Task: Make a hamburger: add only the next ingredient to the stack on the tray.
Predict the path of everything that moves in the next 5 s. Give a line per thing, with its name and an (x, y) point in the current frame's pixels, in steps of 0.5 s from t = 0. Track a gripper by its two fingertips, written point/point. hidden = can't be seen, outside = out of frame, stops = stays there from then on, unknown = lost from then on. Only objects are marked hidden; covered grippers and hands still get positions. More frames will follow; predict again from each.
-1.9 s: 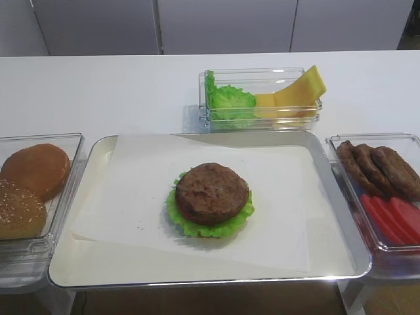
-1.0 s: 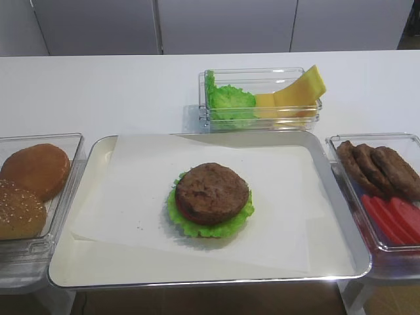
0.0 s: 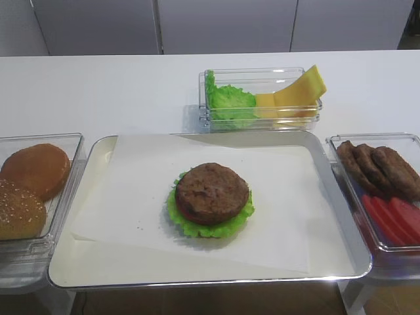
yellow cheese slice: (299, 94) (299, 94) (299, 94) (299, 94) (300, 94) (301, 94) (303, 92) (305, 91) (314, 84) (327, 74) (337, 69)
robot's right gripper: outside (405, 80)/outside (330, 72)/(356, 77) (312, 82)/(328, 86) (315, 89)/(323, 91) (317, 91)/(319, 92) (318, 89)/(320, 89) (319, 84)/(321, 85) (324, 64)/(326, 65) (332, 38)/(334, 38) (337, 21)/(339, 22)

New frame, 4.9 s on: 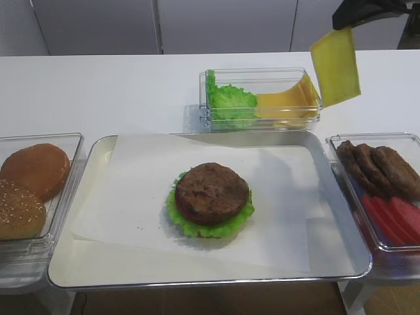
yellow cheese slice: (336, 67) (338, 75) (341, 82) (328, 94) (280, 111) (227, 137) (202, 162) (196, 175) (209, 175) (216, 182) (219, 184)
robot's right gripper: (336, 23)/(339, 24) (334, 23)/(337, 24) (340, 30)/(342, 31) (336, 42)/(338, 43) (270, 59)/(272, 60) (217, 76)/(220, 77) (181, 112)/(184, 113) (180, 130)/(183, 130) (200, 129)/(203, 128) (210, 140)/(212, 139) (217, 140)/(220, 139)

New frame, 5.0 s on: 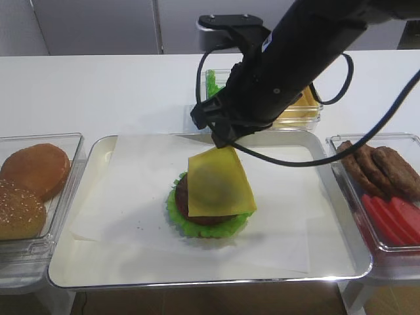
robot's right gripper: (217, 141)/(220, 140) (224, 148)/(226, 147) (217, 155)/(241, 147) (276, 135)/(316, 116) (372, 147)/(404, 137) outside outside outside outside outside outside

